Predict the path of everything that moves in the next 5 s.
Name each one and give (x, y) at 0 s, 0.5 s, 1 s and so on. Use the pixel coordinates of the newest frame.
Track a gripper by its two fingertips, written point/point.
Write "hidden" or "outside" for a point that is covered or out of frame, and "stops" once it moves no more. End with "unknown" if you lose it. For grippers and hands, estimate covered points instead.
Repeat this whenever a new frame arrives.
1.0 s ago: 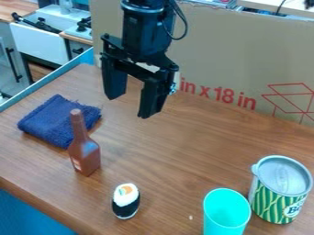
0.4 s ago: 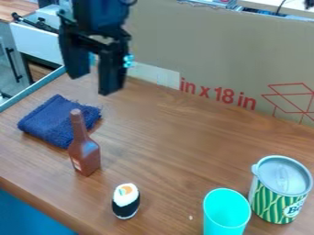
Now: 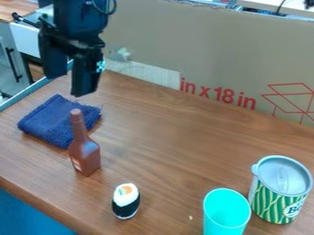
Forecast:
brown sauce bottle: (83, 146) (83, 146) (83, 146) (83, 146) (85, 147) (91, 99) (88, 51) (72, 55) (60, 70) (54, 78) (53, 80)
black robot gripper: (55, 76)/(82, 94) (49, 95)/(73, 112) (54, 114)/(76, 130) (63, 122)/(81, 135) (69, 129)/(79, 134) (73, 78)/(83, 83) (69, 32)/(79, 36) (56, 37)/(65, 40) (48, 53)/(57, 55) (40, 61)/(51, 64) (39, 66)/(53, 69)

